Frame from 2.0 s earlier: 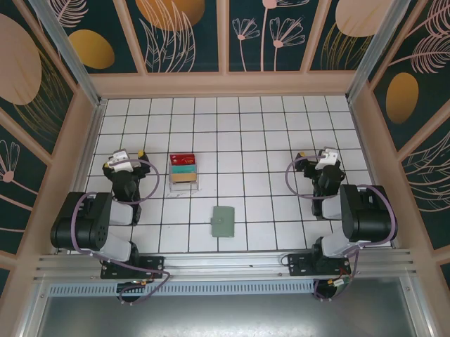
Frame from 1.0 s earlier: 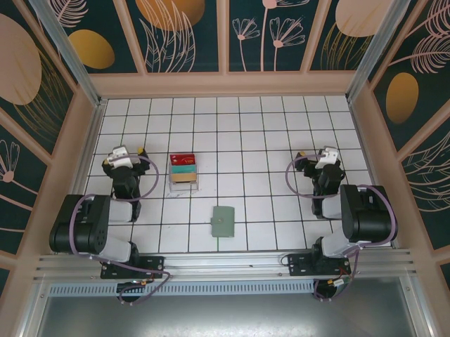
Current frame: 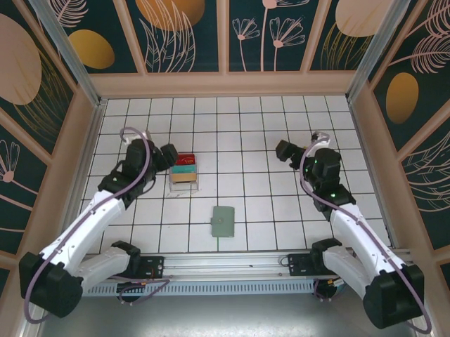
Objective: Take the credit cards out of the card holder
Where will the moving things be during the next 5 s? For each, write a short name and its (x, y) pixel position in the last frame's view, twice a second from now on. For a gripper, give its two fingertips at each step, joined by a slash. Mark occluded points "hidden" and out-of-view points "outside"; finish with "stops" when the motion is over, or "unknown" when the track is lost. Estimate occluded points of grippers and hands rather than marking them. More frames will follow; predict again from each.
green card holder: (223, 221) (223, 221) (223, 221) (223, 221) (222, 218) (221, 213) (221, 213) (221, 213) (225, 209) stops
robot's left gripper: (154, 157)/(172, 149) (197, 205)/(211, 203) (220, 217)/(230, 217) (217, 219)/(227, 220) (221, 219)/(222, 219) (218, 209)/(219, 209) (219, 211)/(220, 211) (219, 211)/(219, 210) (209, 208)/(210, 208) (222, 207)/(231, 207) (222, 208)/(229, 208)
robot's right gripper: (282, 141)/(303, 146) (255, 175)/(275, 176) (259, 177)/(280, 178) (261, 179)/(281, 180) (259, 181)/(279, 182) (242, 191)/(253, 192) (227, 205)/(235, 206) (227, 210)/(227, 210) (232, 205)/(232, 205) stops

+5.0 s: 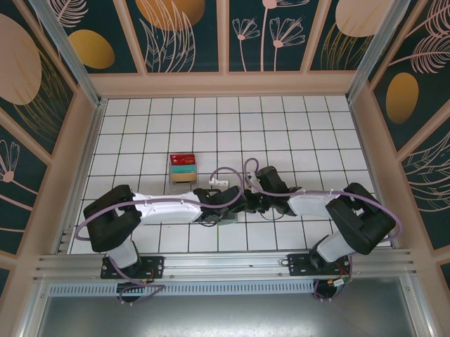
green card holder: (226, 209) (226, 206) (226, 202) (220, 201) (224, 201) stops
robot's left gripper: (222, 208)/(229, 208) (221, 204)/(222, 204) (203, 200)/(204, 200) (213, 190)/(214, 190) (217, 187)/(218, 187) (198, 201)/(198, 201) (199, 198)/(200, 198) (201, 196)/(202, 196) (195, 191)/(212, 190) (208, 201)/(222, 200) (210, 205)/(223, 204)
robot's right gripper: (233, 205)/(233, 205) (232, 202)/(232, 202) (234, 199)/(234, 199) (230, 196)/(240, 198) (228, 192)/(237, 194) (233, 197)/(238, 198) (236, 199)/(241, 199) (240, 196)/(240, 196) stops

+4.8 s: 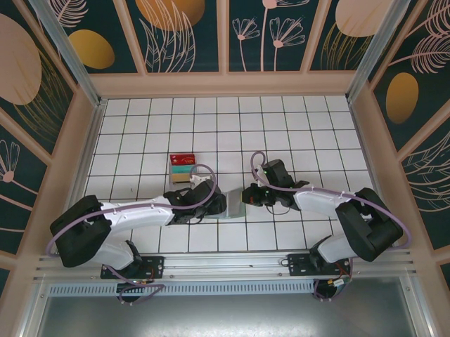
robot's left gripper: (210, 203)/(224, 202) (210, 206)/(223, 205) (218, 207)/(230, 206) (230, 204)/(237, 204) (232, 203)/(239, 203) (234, 202)/(240, 202) (216, 192)/(220, 192) (213, 198)/(213, 198) stops
robot's right gripper: (241, 198)/(241, 198) (241, 198)/(241, 198) (240, 197)/(241, 197) (241, 197)/(241, 197) (242, 194)/(245, 195) (245, 188)/(253, 190) (244, 188)/(250, 189) (233, 196)/(234, 196) (229, 200)/(230, 200) stops

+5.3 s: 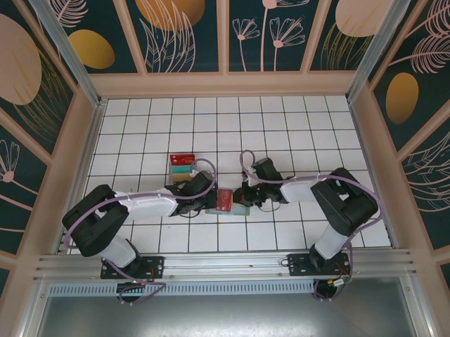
red credit card: (224, 200) (226, 199) (229, 200) (241, 195) (248, 179) (242, 162) (240, 162) (238, 162) hidden hidden hidden
robot's left gripper: (214, 199)/(214, 199) (214, 199)/(215, 198) (214, 198)/(215, 198) (210, 199)/(215, 199) (210, 180)/(225, 177) (222, 162)/(229, 158) (231, 161)/(233, 160) (233, 162)/(236, 160) (234, 163)/(234, 162) (212, 157)/(212, 157) (196, 159)/(196, 159)
robot's right gripper: (231, 200)/(231, 200) (232, 198)/(234, 199) (232, 198)/(233, 199) (246, 193)/(246, 193) (254, 179)/(254, 179) (250, 161)/(250, 161) (247, 161)/(247, 161) (246, 161)/(246, 161) (245, 162)/(247, 162) (246, 161)/(256, 162) (247, 161)/(260, 161)

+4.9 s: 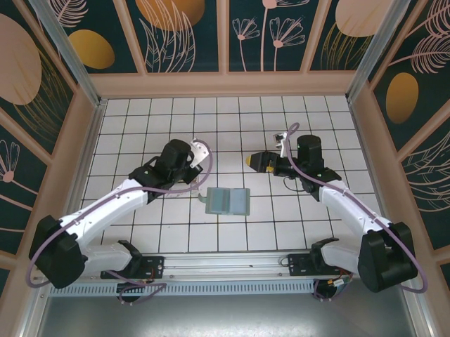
robot's left gripper: (196, 157)/(197, 158) (189, 160)/(189, 161) (186, 162)/(187, 163) (187, 161)/(187, 165) (182, 150)/(184, 157) (179, 132)/(189, 151) (170, 118)/(193, 126) (189, 169)/(200, 167) (208, 188)/(218, 186) (210, 196)/(221, 195) (212, 198)/(222, 197)
robot's right gripper: (247, 160)/(259, 160) (248, 160)/(261, 160) (248, 160)/(261, 160) (247, 161)/(260, 161) (246, 162)/(259, 162) (246, 161)/(259, 162) (238, 172)/(249, 172) (245, 195)/(250, 196) (244, 202)/(248, 202) stops

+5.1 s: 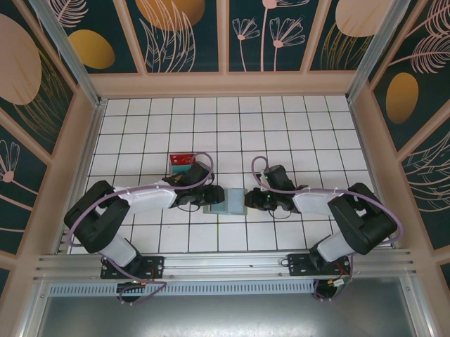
robot's left gripper: (214, 199)/(224, 197) (215, 199)/(229, 198) (211, 195)/(224, 194) (212, 197)/(225, 197) (217, 197)/(231, 196) (216, 197)/(236, 196) (212, 196)/(227, 196) (215, 196)/(215, 196) stops
robot's right gripper: (243, 202)/(246, 202) (243, 202)/(246, 202) (243, 201)/(246, 202) (243, 201)/(246, 202) (243, 201)/(246, 202) (241, 201)/(246, 202) (244, 195)/(250, 196) (236, 189)/(240, 189) (228, 194)/(231, 194) (227, 199)/(229, 199) (226, 200)/(226, 200)

